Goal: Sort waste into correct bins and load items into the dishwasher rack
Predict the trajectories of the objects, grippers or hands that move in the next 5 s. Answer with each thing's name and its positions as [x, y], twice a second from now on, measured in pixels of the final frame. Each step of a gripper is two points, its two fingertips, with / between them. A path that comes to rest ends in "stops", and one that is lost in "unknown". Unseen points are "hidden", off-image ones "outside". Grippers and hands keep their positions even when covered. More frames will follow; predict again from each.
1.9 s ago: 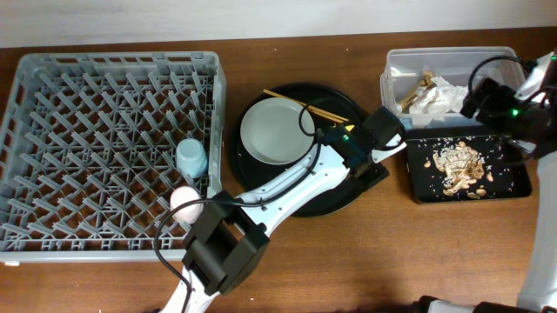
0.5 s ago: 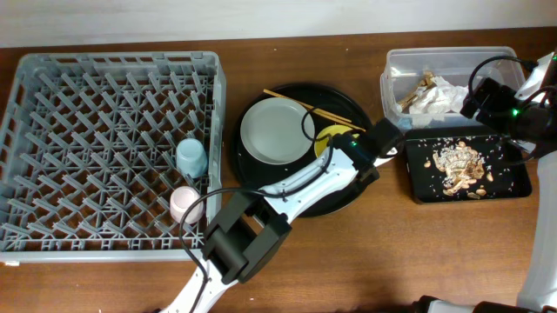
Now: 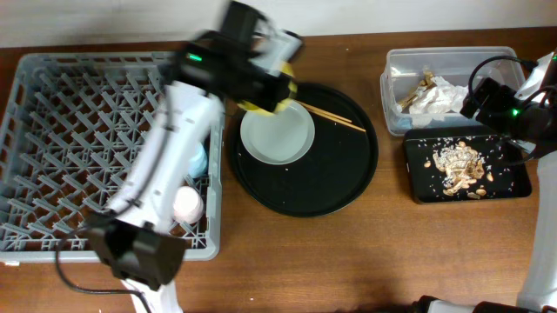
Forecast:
yellow bowl: [270, 89] [173, 70] [191, 87] [197, 95] [193, 105] stops
robot's left gripper: [293, 95]/[293, 95] [176, 59]/[176, 59] [199, 77]/[199, 77] [196, 84]/[196, 84] [193, 98]/[194, 94] [184, 103]/[189, 90] [160, 117]/[175, 107] [156, 85]/[178, 82] [218, 93]/[243, 97] [269, 109]/[293, 118] [295, 141]/[315, 152]

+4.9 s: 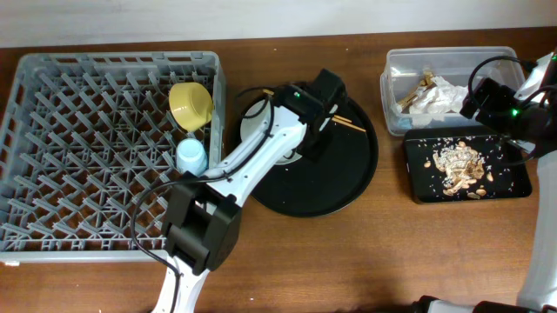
grey plate: [278, 130] [278, 131] [278, 132] [277, 124] [256, 110] [174, 96] [167, 107] [161, 117] [159, 119] hidden hidden
wooden chopstick: [307, 106] [307, 106] [307, 106] [302, 107] [296, 108] stops
robot's left gripper: [295, 140]/[316, 151] [297, 143]/[316, 155] [295, 154]/[311, 165] [302, 158]/[302, 158] [309, 122]/[309, 122] [174, 81]/[174, 81] [171, 107]/[171, 107] [158, 108]/[168, 108] [136, 85]/[161, 87] [225, 90]/[254, 101] [262, 74]/[290, 90]

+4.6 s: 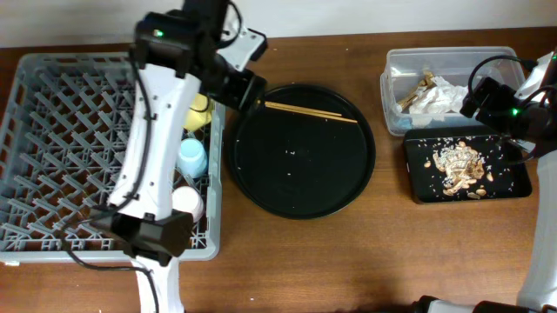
wooden chopstick: [296, 108] [297, 111] [298, 114] [299, 119] [304, 132] [307, 138] [308, 137] [307, 133] [259, 101] [145, 87] [134, 129]
wooden chopstick: [312, 114] [312, 117] [313, 121] [311, 126] [298, 141] [290, 149] [291, 145] [308, 155] [316, 159] stops
round black tray: [302, 151] [302, 153] [301, 156] [301, 159] [299, 167] [297, 170] [297, 167] [318, 158] [327, 154] stops
robot's left gripper: [232, 90]/[262, 103] [273, 76]/[301, 89] [302, 98]/[319, 116] [300, 122]/[316, 138] [290, 118]/[310, 129] [291, 133]/[302, 149] [296, 126]/[307, 142] [302, 132]/[302, 132] [286, 93]/[286, 93] [127, 62]/[127, 62] [130, 129]/[136, 129]
robot's right gripper: [465, 99]/[508, 124] [464, 101]/[507, 126] [464, 105]/[507, 130] [462, 108]/[505, 133] stops

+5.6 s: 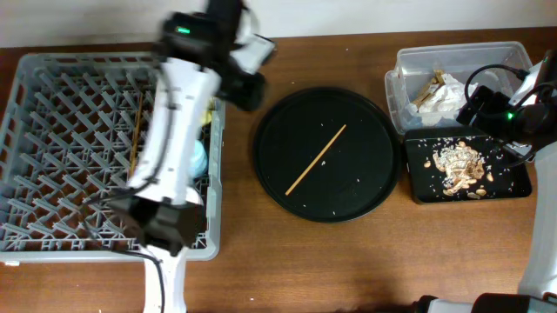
wooden chopstick: [316, 159] [316, 159] [316, 160] [307, 148] [236, 98] [128, 120] [145, 148] stops
robot's left gripper: [235, 93]/[254, 102] [301, 153]/[320, 171] [306, 158]/[319, 173] [309, 172]/[309, 172] [240, 77]/[240, 77] [130, 122]/[130, 122] [107, 136]/[141, 135] [76, 102]/[131, 97] stops
robot's right gripper: [461, 111]/[504, 136] [461, 113]/[504, 137] [460, 114]/[503, 139] [460, 115]/[503, 139] [460, 116]/[502, 141] [459, 117]/[502, 142] [459, 119]/[502, 143] [456, 137]/[515, 148] [461, 147]/[523, 157] [397, 153]/[448, 143] [375, 195]/[418, 185]

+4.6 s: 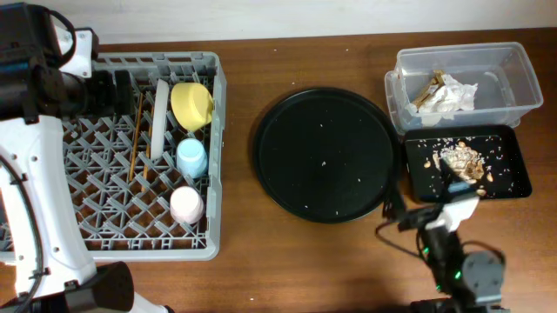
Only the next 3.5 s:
robot's left gripper: [78, 102]/[132, 97] [78, 102]/[132, 97] [78, 102]/[132, 97] [83, 59]/[142, 60] [148, 190]/[195, 194] [142, 198]/[191, 199] stops
robot's right gripper: [389, 171]/[438, 159] [375, 195]/[419, 185] stops

